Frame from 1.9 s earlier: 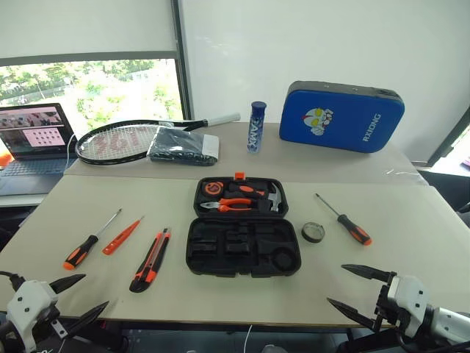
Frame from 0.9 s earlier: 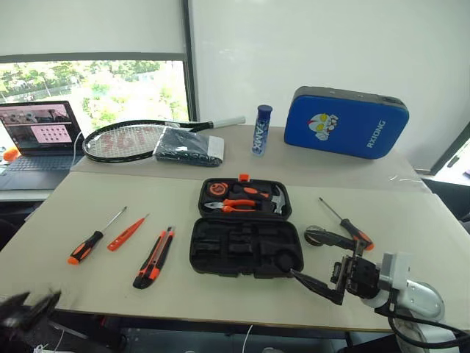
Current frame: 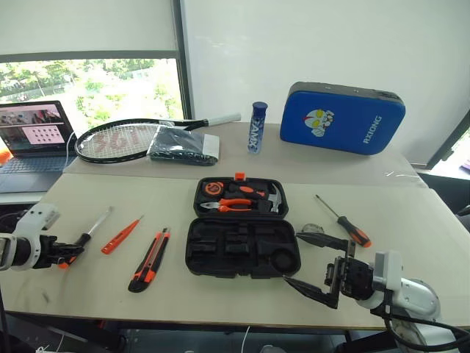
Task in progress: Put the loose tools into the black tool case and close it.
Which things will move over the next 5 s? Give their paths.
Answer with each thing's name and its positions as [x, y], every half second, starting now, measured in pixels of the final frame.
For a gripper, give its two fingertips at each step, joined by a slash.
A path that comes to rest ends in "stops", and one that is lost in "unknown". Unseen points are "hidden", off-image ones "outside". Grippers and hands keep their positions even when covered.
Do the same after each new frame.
black and orange screwdriver: [82, 241] [132, 196] [204, 213] [234, 222] stops
black and orange screwdriver: [347, 225] [357, 230] [352, 227] [351, 226] [352, 227] [353, 227] [354, 227] [354, 227] [352, 227] stops
orange voltage tester pen: [121, 236] [133, 230] hidden hidden hidden hidden [130, 232] [129, 232] hidden hidden [126, 235]
orange and black utility knife: [150, 262] [159, 256] [155, 258] [155, 258] [157, 258] [157, 258] [157, 257] [157, 257] [155, 259] stops
left gripper: [79, 246]/[84, 250] [126, 196]/[132, 204] [193, 212]/[196, 219] [222, 219]/[222, 226] [225, 219]/[226, 225] [230, 218]/[231, 223] [235, 216]/[237, 220] [236, 220]/[237, 223] [222, 223]/[224, 227] [194, 227]/[198, 243] [166, 230]/[171, 259]
right gripper: [295, 235]/[283, 277] [311, 240]/[297, 279] [331, 238]/[309, 271] [338, 239]/[312, 268] [336, 240]/[310, 269] [336, 239]/[309, 268] [335, 238]/[309, 267] [343, 238]/[315, 266] [372, 249]/[342, 274] [372, 235]/[347, 255] [372, 221]/[351, 236]

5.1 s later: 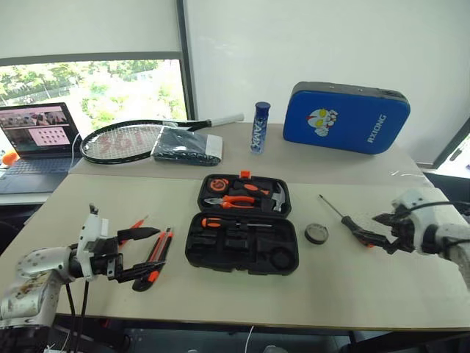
black and orange screwdriver: [350, 225] [353, 221] [329, 217] [287, 223] [254, 227] [258, 229] [256, 231] stops
left gripper: [161, 231]/[166, 263] [162, 235]/[168, 267] [163, 237]/[170, 270] [163, 238]/[171, 270] [162, 239]/[172, 271] [162, 239]/[172, 271] [162, 239]/[171, 270] [162, 238]/[172, 269] [162, 239]/[173, 269] [105, 248]/[124, 271] [39, 275]/[69, 284]
right gripper: [372, 218]/[352, 232] [364, 218]/[351, 227] [337, 216]/[330, 224] [297, 219]/[292, 229] [265, 221]/[262, 232] [271, 223]/[268, 234] [268, 216]/[268, 235] [260, 224]/[258, 232] [253, 227]/[251, 232] [280, 213]/[278, 231] [315, 235]/[305, 271]

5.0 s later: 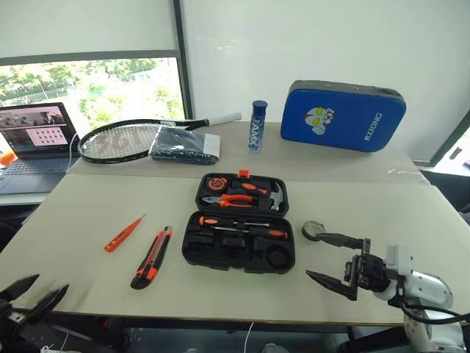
orange voltage tester pen: [123, 235] [121, 235] [126, 228] [159, 210] [225, 229] [222, 231] [220, 234] stops
left gripper: [39, 275]/[69, 284] [97, 225]/[118, 237] [120, 224]/[130, 231] [159, 205]/[164, 214] [217, 220]/[217, 232] [215, 223]/[213, 235] [214, 227]/[211, 238] [223, 225]/[222, 245] [223, 217]/[222, 229] [220, 224]/[220, 230] [218, 229]/[219, 233]
right gripper: [315, 235]/[305, 271] [288, 221]/[280, 262] [280, 219]/[273, 258] [303, 224]/[295, 260] [306, 235]/[298, 269] [307, 238]/[297, 274] [308, 238]/[297, 274] [309, 240]/[298, 276] [310, 242]/[299, 277] [308, 240]/[297, 275] [307, 239]/[296, 273]

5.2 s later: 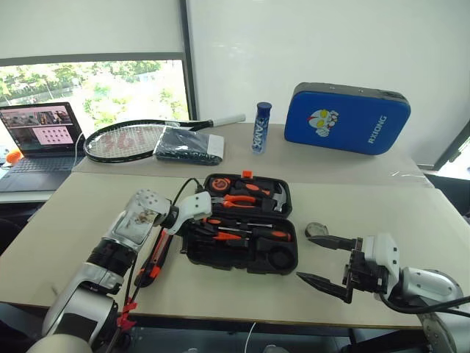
orange and black utility knife: [154, 257] [152, 259] [154, 258] [153, 259] [149, 259] [178, 243] [217, 240] [227, 251] [229, 253] stops
left gripper: [217, 230]/[218, 235] [155, 238]/[165, 247] [85, 261]/[112, 276] [131, 251]/[154, 259] [145, 255]/[163, 258] [176, 236]/[182, 249] [214, 230]/[213, 251] [223, 239]/[222, 260] [226, 239]/[224, 260] [234, 229]/[231, 251] [225, 246]/[227, 251]
right gripper: [306, 238]/[296, 273] [306, 238]/[297, 274] [306, 237]/[296, 276] [300, 230]/[290, 271] [298, 233]/[288, 272] [309, 236]/[297, 274] [317, 239]/[304, 277] [316, 241]/[302, 278] [315, 240]/[301, 277] stops

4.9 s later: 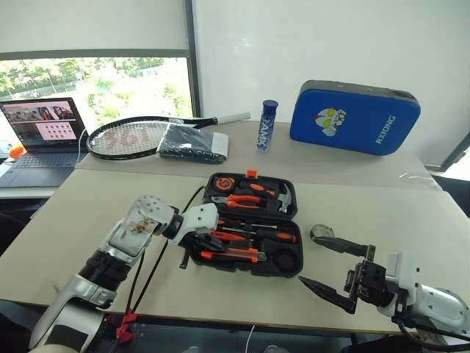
roll of black tape: [322, 235] [321, 235] [320, 235] [320, 235] [320, 235] [319, 235] [318, 234] [319, 233] [316, 231] [297, 225] [285, 254]
left gripper: [225, 246]/[226, 251] [228, 249]/[228, 254] [230, 252]/[231, 257] [229, 243]/[231, 247] [228, 245]/[230, 249] [225, 247]/[226, 252] [184, 233]/[188, 253] [165, 228]/[170, 259] [175, 232]/[178, 266] [176, 235]/[181, 270] [181, 237]/[184, 273]
right gripper: [312, 239]/[298, 276] [312, 239]/[298, 276] [311, 240]/[297, 277] [311, 240]/[297, 277] [311, 240]/[297, 277] [320, 242]/[305, 278] [358, 265]/[339, 296] [352, 257]/[337, 283] [313, 230]/[307, 249] [295, 229]/[292, 236] [283, 259]/[278, 268]

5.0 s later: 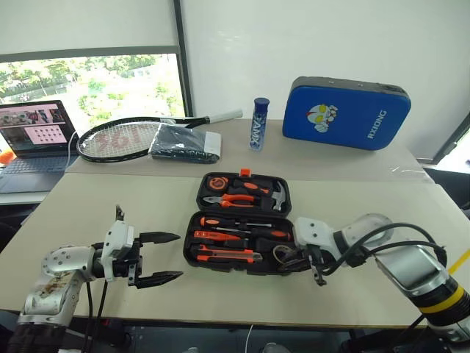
black and orange screwdriver: [232, 223] [234, 223] [232, 227] [228, 231] [226, 235] [226, 236] [222, 241] stops
black and orange screwdriver: [256, 232] [258, 233] [256, 236] [253, 240] [251, 244] [251, 246] [248, 252] [248, 255] stops
orange voltage tester pen: [219, 236] [221, 236] [218, 240] [215, 246] [212, 250] [214, 252] [208, 258] stops
orange and black utility knife: [225, 254] [228, 254] [226, 258] [223, 263] [221, 268] [222, 272] [216, 279] stops
roll of black tape: [285, 254] [283, 258] [282, 261] [282, 265] [281, 268] [281, 272] [276, 280] [276, 285] stops
black tool case: [242, 224] [245, 224] [242, 228] [239, 232] [237, 236] [237, 237] [234, 242] stops
left gripper: [181, 237]/[184, 273] [168, 228]/[176, 253] [166, 235]/[171, 247] [173, 243]/[175, 252] [179, 247]/[179, 252] [184, 233]/[184, 238] [178, 238]/[178, 243] [162, 227]/[170, 233] [185, 209]/[187, 213] [196, 218]/[197, 222] [199, 218]/[201, 223]
right gripper: [283, 259]/[278, 268] [289, 229]/[294, 257] [302, 233]/[300, 249] [298, 242]/[297, 252] [294, 246]/[294, 252] [290, 230]/[289, 234] [285, 235]/[285, 240] [301, 226]/[295, 236] [287, 215]/[285, 218] [283, 217]/[282, 221] [279, 220]/[278, 224]

